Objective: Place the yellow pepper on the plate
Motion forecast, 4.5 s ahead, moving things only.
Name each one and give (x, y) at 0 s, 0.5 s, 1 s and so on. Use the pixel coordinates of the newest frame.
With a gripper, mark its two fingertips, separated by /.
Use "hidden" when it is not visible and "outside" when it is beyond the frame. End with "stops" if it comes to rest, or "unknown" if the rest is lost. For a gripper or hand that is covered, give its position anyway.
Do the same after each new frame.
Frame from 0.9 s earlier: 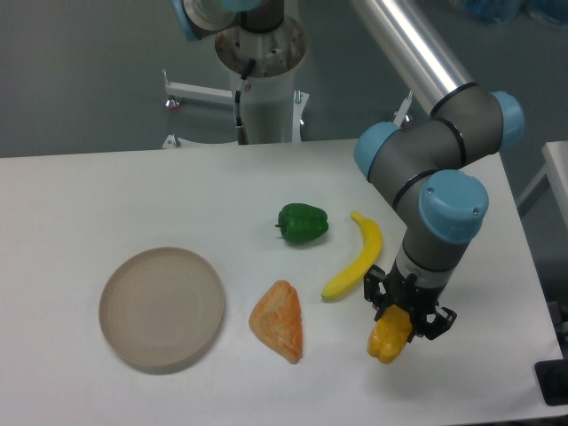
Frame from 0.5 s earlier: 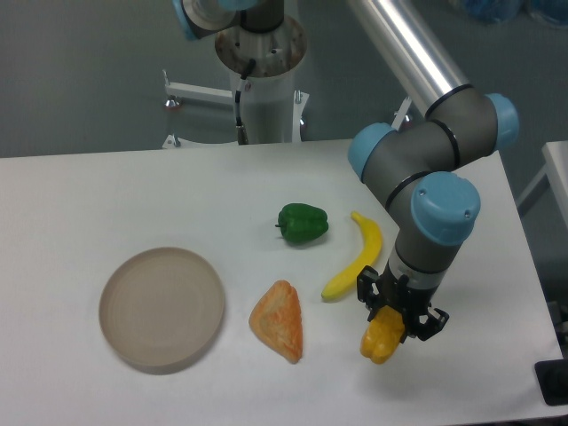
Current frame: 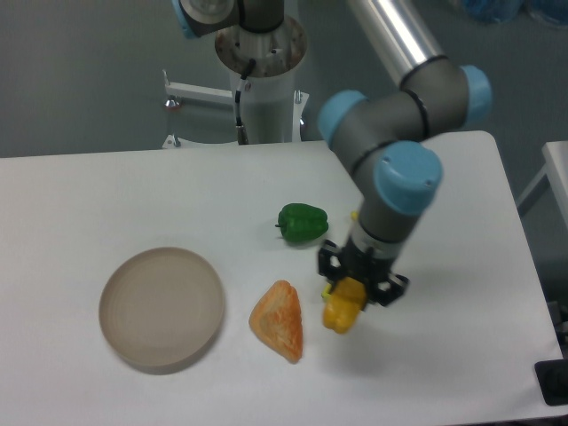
yellow pepper: (343, 305) (257, 288) (214, 286) (181, 289) (172, 293) (168, 293) stops
gripper: (364, 304)/(338, 291) (280, 285)/(252, 278) (211, 278)/(184, 272) (195, 285)/(169, 281) (186, 289)/(161, 284) (183, 289)/(158, 284) (182, 287)/(154, 282) (194, 286)/(146, 277) (332, 275)/(281, 265) (398, 290)/(347, 272)

